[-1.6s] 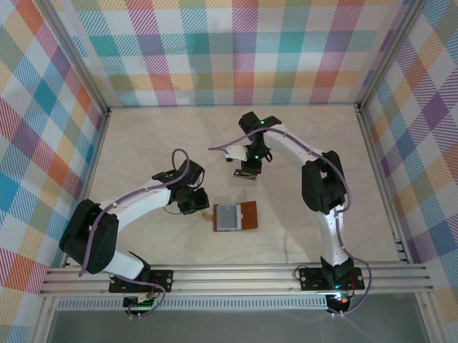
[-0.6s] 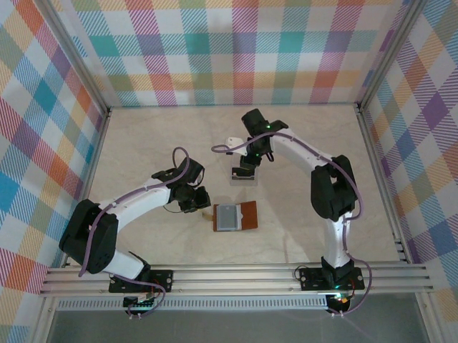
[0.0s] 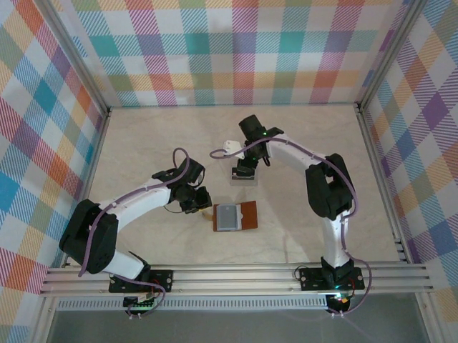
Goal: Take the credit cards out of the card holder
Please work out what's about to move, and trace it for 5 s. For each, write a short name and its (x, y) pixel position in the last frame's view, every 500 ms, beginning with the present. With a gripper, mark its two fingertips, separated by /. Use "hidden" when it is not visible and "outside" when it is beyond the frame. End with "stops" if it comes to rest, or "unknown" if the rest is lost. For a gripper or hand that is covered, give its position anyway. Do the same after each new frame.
robot's left gripper: (205, 207)/(209, 206) (210, 209)/(213, 208) (211, 216)/(212, 216) (214, 218)/(215, 217) (215, 218)/(215, 218) (215, 218)/(215, 218) (214, 218)/(215, 218) (213, 218)/(214, 218) (215, 215)/(216, 214) (214, 219)/(214, 219) (217, 215)/(217, 215)
robot's right gripper: (240, 167)/(241, 158) (239, 166)/(242, 156) (241, 168)/(248, 165) (230, 208)/(234, 208) (222, 219)/(225, 220) (223, 218)/(229, 219) (233, 218)/(244, 218) (246, 217)/(258, 216) (250, 213)/(262, 211) (233, 213)/(240, 213) (239, 220)/(245, 221)

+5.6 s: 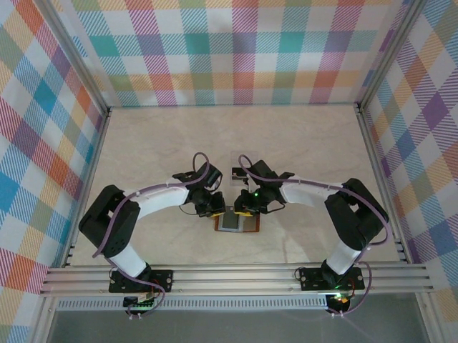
robot's left gripper: (220, 213)/(223, 212) (219, 216)/(222, 215) (219, 216)/(221, 215) (219, 216)/(221, 215) (211, 215)/(214, 214) (219, 217)/(222, 216) stops

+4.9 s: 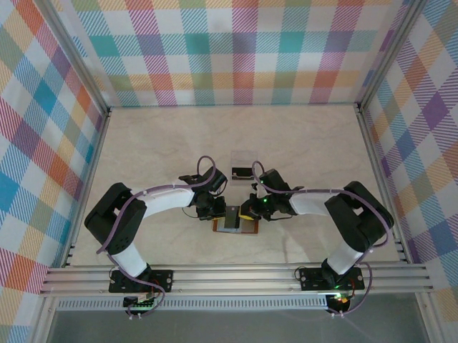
black credit card: (232, 217) (234, 217) (234, 217) (238, 207) (246, 191) (246, 180) (244, 172) stops
robot's right gripper: (240, 214)/(241, 214) (239, 212)/(242, 214) (237, 215)/(239, 216) (247, 210)/(247, 211) (252, 189)/(252, 189) (244, 171)/(245, 171) (243, 166)/(243, 166) (245, 166)/(245, 166) (245, 170)/(245, 166) (245, 161)/(245, 155) (246, 162)/(250, 155)

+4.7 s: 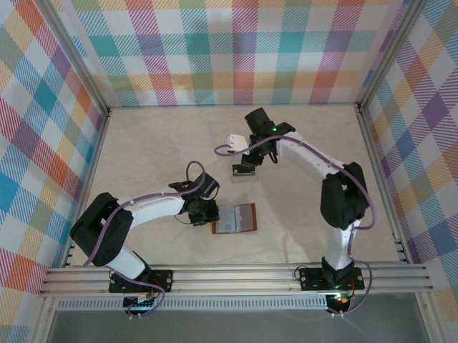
robot's right gripper: (245, 160)/(246, 153) (247, 168)/(252, 165) (239, 198)/(242, 199) (226, 219)/(226, 219) (222, 220)/(225, 221) (228, 217)/(236, 219) (239, 217)/(251, 217) (241, 215)/(250, 215) (253, 213)/(262, 212) (232, 208)/(241, 208) (230, 215)/(238, 216)

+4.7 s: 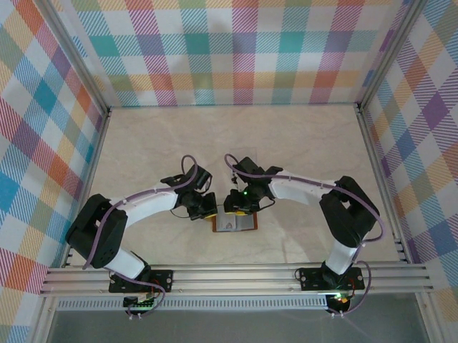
white credit card: (228, 217) (228, 217) (228, 217) (228, 217) (228, 217) (228, 217) (228, 217) (230, 217) (232, 217) (231, 217) (237, 215)
robot's right gripper: (227, 211)/(235, 213) (230, 216)/(239, 218) (230, 215)/(239, 218) (233, 214)/(237, 215) (235, 214)/(237, 215) (233, 214)/(235, 215) (232, 215)/(234, 216) (239, 214)/(239, 214) (235, 215)/(239, 216) (236, 216)/(237, 217) (243, 214)/(244, 214)

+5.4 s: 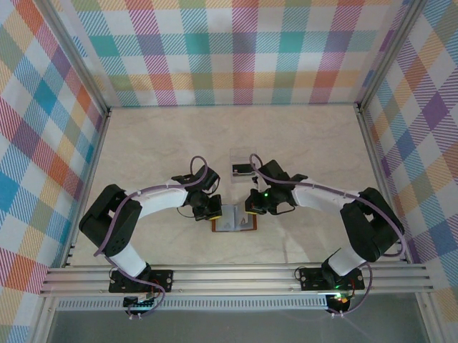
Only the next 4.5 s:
white credit card: (242, 213) (245, 200) (243, 182) (242, 162) (246, 153) (245, 161) (245, 164) stops
robot's left gripper: (218, 216)/(219, 216) (214, 213)/(216, 213) (210, 214)/(212, 214) (208, 219)/(209, 218) stops
robot's right gripper: (246, 210)/(246, 210) (247, 198)/(248, 198) (248, 183)/(248, 183) (248, 161)/(248, 161) (248, 155)/(248, 155) (248, 162)/(248, 161) (247, 167)/(247, 164) (245, 158)/(245, 154) (245, 158)/(245, 153) (245, 153)/(246, 146)

